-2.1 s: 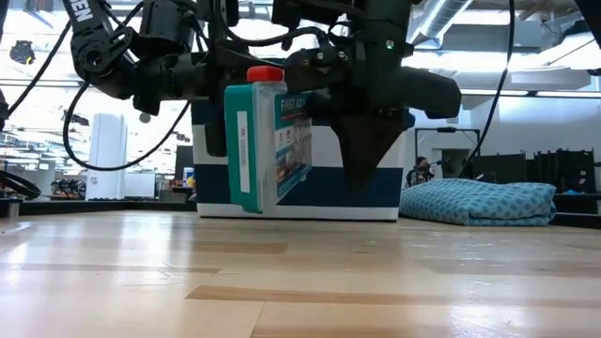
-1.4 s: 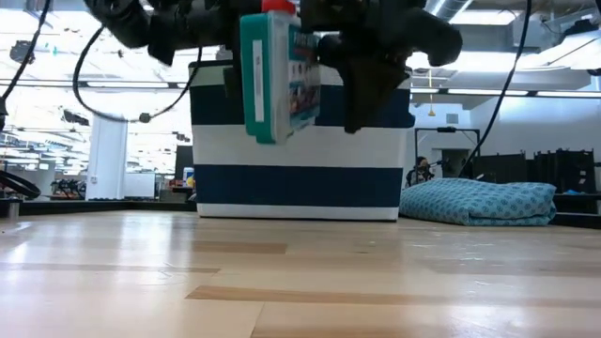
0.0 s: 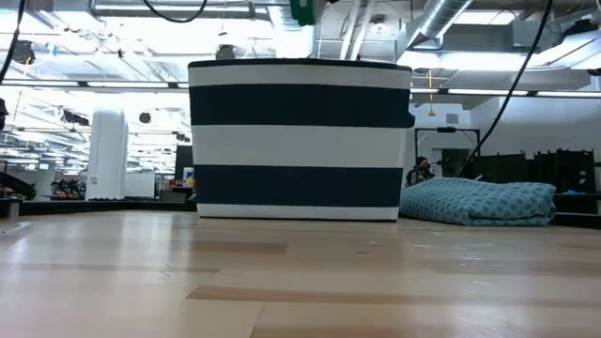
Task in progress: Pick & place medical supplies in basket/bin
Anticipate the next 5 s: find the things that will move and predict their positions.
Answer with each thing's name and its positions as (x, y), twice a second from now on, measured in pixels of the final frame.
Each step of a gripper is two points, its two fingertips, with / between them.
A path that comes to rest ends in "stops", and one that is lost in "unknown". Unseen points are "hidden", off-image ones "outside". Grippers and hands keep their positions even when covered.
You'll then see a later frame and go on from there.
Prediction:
teal first aid kit: (313, 0) hidden hidden hidden hidden (300, 93) (281, 89) hidden hidden hidden hidden
robot's left gripper: outside outside (336, 39)/(336, 39) (338, 60)/(338, 60) (333, 53)/(335, 45) (309, 34)/(312, 18) (281, 53)/(286, 40) (268, 81)/(276, 69) (268, 89)/(279, 78) (272, 85)/(274, 77) (270, 77)/(263, 86)
robot's right gripper: (328, 8)/(328, 8) (323, 33)/(323, 33) (327, 81)/(327, 81) (328, 98)/(328, 98) (328, 93)/(328, 93) (335, 66)/(335, 66) (347, 50)/(347, 50) (353, 53)/(353, 53) (355, 53)/(355, 53) (361, 56)/(361, 56) (364, 58)/(364, 58)

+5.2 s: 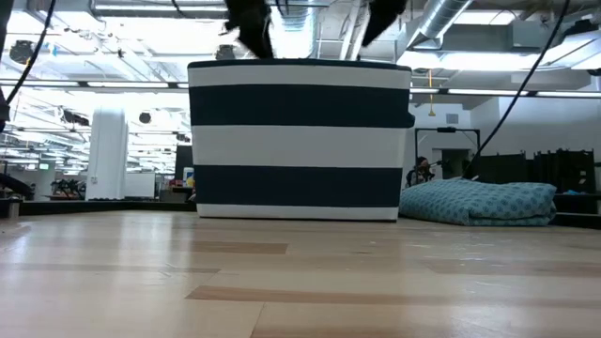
robot's left gripper: (270, 63)/(267, 71) outside outside (172, 34)/(162, 4) (167, 80)/(162, 52) (166, 93)/(166, 69) (166, 101)/(164, 76) stops
robot's right gripper: (363, 49)/(363, 49) outside outside (477, 19)/(477, 19) (480, 58)/(480, 58) (475, 74)/(475, 74) (477, 88)/(477, 88) (475, 115)/(475, 115) (476, 120)/(476, 120) stops

